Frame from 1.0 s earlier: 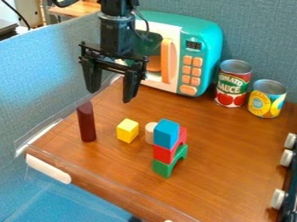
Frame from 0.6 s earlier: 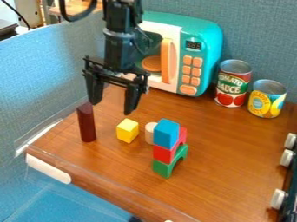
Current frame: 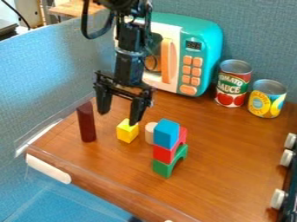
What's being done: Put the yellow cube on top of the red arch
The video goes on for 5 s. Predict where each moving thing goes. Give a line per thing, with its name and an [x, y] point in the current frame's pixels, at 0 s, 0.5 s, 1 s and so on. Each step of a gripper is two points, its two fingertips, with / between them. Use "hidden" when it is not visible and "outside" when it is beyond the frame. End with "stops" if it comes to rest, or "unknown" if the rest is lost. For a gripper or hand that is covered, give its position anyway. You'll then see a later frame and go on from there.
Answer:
yellow cube: [128, 130] [128, 130] [128, 130] [125, 129] [129, 115] [145, 88] [163, 78] [174, 93] [175, 107] [172, 115] [170, 120]
black robot gripper: [103, 114]/[133, 125] [108, 125]/[135, 136] [111, 130]/[136, 141] [114, 130]/[133, 137] [118, 116]/[138, 122] [133, 91]/[155, 96] [150, 80]/[173, 86] [161, 94]/[184, 101] [162, 108]/[185, 116] [159, 117]/[182, 124] [156, 121]/[182, 129]

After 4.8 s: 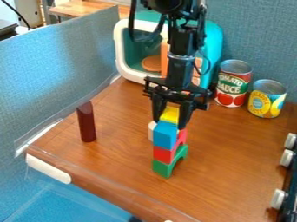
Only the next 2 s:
black robot gripper: [157, 121]/[181, 129] [154, 121]/[183, 129] [144, 115]/[177, 124] [121, 102]/[155, 109] [99, 89]/[134, 95]

